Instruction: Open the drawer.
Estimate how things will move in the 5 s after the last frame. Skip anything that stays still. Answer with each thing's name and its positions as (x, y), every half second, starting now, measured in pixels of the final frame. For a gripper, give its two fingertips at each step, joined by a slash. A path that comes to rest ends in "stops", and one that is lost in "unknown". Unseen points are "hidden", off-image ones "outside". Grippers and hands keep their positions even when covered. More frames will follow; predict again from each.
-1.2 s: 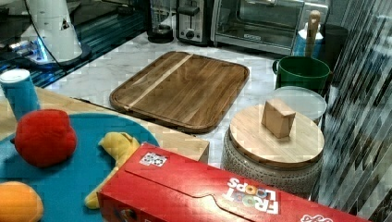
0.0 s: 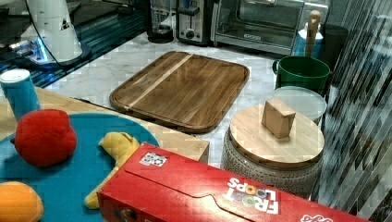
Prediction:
wooden drawer with black handle: (100, 150) (100, 150) (100, 150) (100, 150) (100, 150) (100, 150) (100, 150) (100, 150) (100, 150) (101, 149) (109, 142)
robot gripper: (186, 8)/(208, 1) (169, 26)/(192, 20) (148, 50)/(174, 41) (137, 74)/(163, 62) (131, 91)/(157, 79) (120, 105)/(145, 95) (115, 116)/(140, 107) (116, 122)/(143, 112) (118, 128)/(146, 118) (119, 127)/(147, 118) (129, 119)/(155, 110)

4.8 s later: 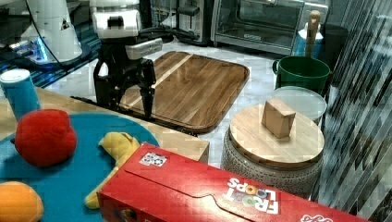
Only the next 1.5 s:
wooden drawer with black handle: (102, 148) (119, 132) (136, 117) (149, 104)
robot gripper: (119, 126)/(148, 117) (142, 109)/(166, 100) (165, 91)/(185, 83) (183, 77)/(200, 70)

